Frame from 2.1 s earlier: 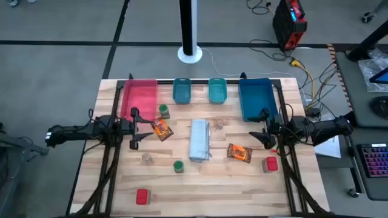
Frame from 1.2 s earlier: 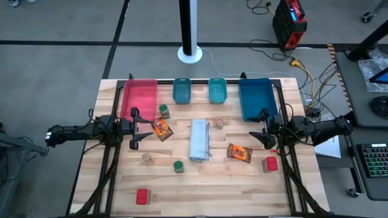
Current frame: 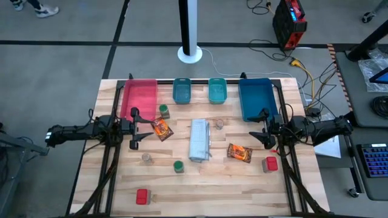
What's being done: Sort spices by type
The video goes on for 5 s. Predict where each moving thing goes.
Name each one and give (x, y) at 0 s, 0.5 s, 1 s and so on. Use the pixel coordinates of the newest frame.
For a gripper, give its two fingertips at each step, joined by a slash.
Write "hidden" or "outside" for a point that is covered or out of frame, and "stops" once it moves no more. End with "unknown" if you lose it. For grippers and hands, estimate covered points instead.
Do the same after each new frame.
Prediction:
robot's left gripper: (154, 123)/(154, 133) (154, 123)/(154, 133) (154, 123)/(154, 133) (154, 123)/(154, 133) (154, 123)/(154, 133) (154, 123)/(154, 133) (149, 117)/(149, 126) (138, 111)/(133, 118) (144, 101)/(143, 103) (162, 109)/(166, 114) (167, 103)/(171, 109)
robot's right gripper: (246, 134)/(245, 121) (246, 134)/(245, 121) (246, 134)/(245, 121) (246, 134)/(245, 121) (246, 134)/(245, 121) (249, 129)/(247, 116) (254, 106)/(256, 98) (241, 100)/(247, 94) (246, 87)/(256, 83) (242, 82)/(253, 75) (234, 86)/(243, 77)

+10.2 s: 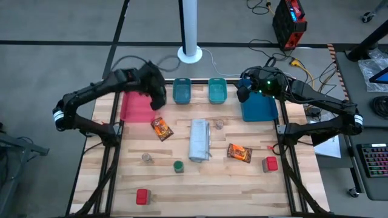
robot's left gripper: (160, 87)/(163, 94) (147, 84)/(150, 90) (148, 82)/(150, 88) (147, 81)/(149, 86) (146, 82)/(149, 87) (147, 84)/(150, 90) (147, 83)/(150, 90) (146, 83)/(150, 90) (146, 82)/(150, 90) (143, 79)/(148, 87) (142, 75)/(149, 82)
robot's right gripper: (233, 83)/(243, 75) (228, 83)/(238, 75) (223, 87)/(232, 79) (221, 85)/(230, 76) (221, 85)/(230, 76) (221, 85)/(230, 76) (221, 85)/(230, 76) (221, 85)/(230, 77) (221, 85)/(230, 77) (220, 85)/(229, 77) (220, 79)/(229, 72)

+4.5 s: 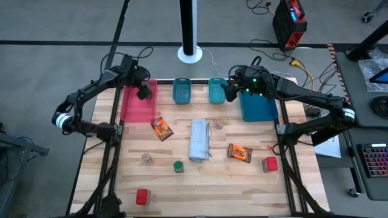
robot's left gripper: (143, 79)/(148, 87) (142, 75)/(149, 82) (161, 96)/(167, 102) (167, 112)/(172, 119) (164, 108)/(169, 116) (166, 105)/(171, 115) (160, 101)/(166, 110) (153, 92)/(160, 102) (155, 91)/(162, 101) stops
robot's right gripper: (220, 85)/(229, 77) (220, 79)/(229, 72) (220, 79)/(230, 74) (221, 80)/(231, 78) (219, 107)/(228, 106) (218, 125)/(230, 122) (216, 126)/(225, 123) (214, 125)/(224, 122) (216, 126)/(223, 124) (216, 125)/(222, 124) (217, 117)/(223, 115)

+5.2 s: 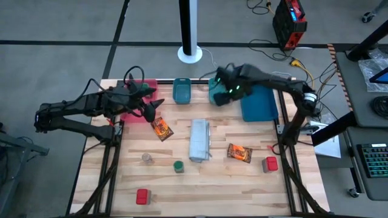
robot's left gripper: (157, 89)/(164, 99) (157, 91)/(165, 97) (159, 92)/(166, 97) (160, 91)/(168, 95) (160, 90)/(168, 94) (160, 94)/(167, 99) (162, 110)/(165, 120) (163, 124)/(160, 136) (163, 126)/(159, 135) (168, 122)/(164, 130) (166, 125)/(162, 132)
robot's right gripper: (226, 102)/(232, 100) (248, 86)/(253, 85) (247, 90)/(251, 88) (245, 93)/(250, 91) (244, 92)/(251, 91) (248, 91)/(256, 90) (242, 101)/(249, 99) (233, 114)/(237, 111) (230, 118)/(233, 116) (231, 114)/(234, 112) (231, 113)/(235, 111)

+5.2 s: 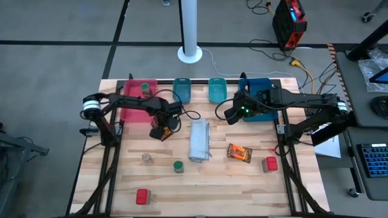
orange spice packet: (162, 129) (162, 128) (164, 126) (174, 112) (189, 96) (192, 99) (192, 100) (193, 99) (195, 97) (197, 96) (199, 99)
robot's left gripper: (168, 124)/(164, 131) (167, 125)/(164, 132) (167, 128)/(166, 129) (178, 113)/(178, 113) (189, 93)/(189, 93) (192, 96)/(192, 97) (188, 100)/(189, 100) (189, 98)/(189, 99) (193, 96)/(194, 96) (194, 92)/(196, 95) (194, 96)/(195, 104)
robot's right gripper: (230, 113)/(235, 111) (230, 113)/(235, 111) (231, 113)/(235, 111) (229, 110)/(232, 109) (209, 97)/(212, 94) (204, 105)/(207, 100) (202, 102)/(205, 97) (201, 100)/(204, 96) (193, 100)/(195, 96) (196, 97)/(196, 97) (206, 108)/(206, 108)

